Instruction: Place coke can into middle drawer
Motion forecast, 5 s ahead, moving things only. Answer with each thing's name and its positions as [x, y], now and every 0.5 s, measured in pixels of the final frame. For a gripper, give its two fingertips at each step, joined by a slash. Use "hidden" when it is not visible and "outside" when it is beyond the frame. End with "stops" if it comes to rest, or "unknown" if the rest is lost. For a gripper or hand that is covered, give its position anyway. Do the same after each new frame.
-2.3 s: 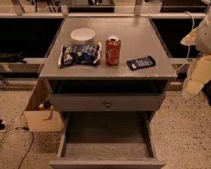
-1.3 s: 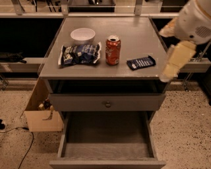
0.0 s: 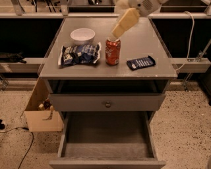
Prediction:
red coke can: [113, 50] [113, 50] [113, 50] [113, 50] [113, 50] [110, 51] [109, 51] [107, 52] [106, 52] [106, 52] [109, 54]
robot gripper: [111, 38]/[117, 4] [109, 43]/[116, 11] [107, 48]/[115, 18] [106, 52]/[116, 24] [110, 53]/[121, 27] [102, 60]/[111, 35] [100, 62]/[108, 39] [99, 59]/[105, 43] [100, 57]/[104, 46] [100, 57]/[104, 46] [103, 59]/[107, 47]

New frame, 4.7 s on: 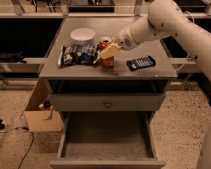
red coke can: [106, 52] [111, 55] [115, 58] [129, 73] [139, 85] [136, 86] [132, 90] [130, 110] [122, 119] [114, 127] [109, 132]
robot gripper: [100, 56]/[104, 46] [104, 60]/[108, 48] [108, 63]/[112, 50] [122, 79]/[126, 64] [131, 91]/[137, 74] [126, 91]/[133, 74] [122, 94]/[130, 78] [120, 113]/[128, 101] [113, 121]/[121, 110] [106, 130]/[113, 120] [100, 134]/[107, 125]

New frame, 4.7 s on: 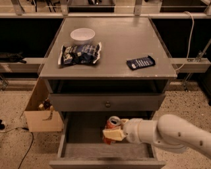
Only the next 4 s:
red coke can: [112, 130] [107, 134] [103, 137] [104, 135] [108, 135] [112, 135] stops
robot gripper: [103, 132]/[110, 123] [99, 135]/[106, 126] [95, 138]/[102, 130] [96, 137]/[103, 129] [101, 136]/[107, 128] [105, 136]/[110, 128] stops

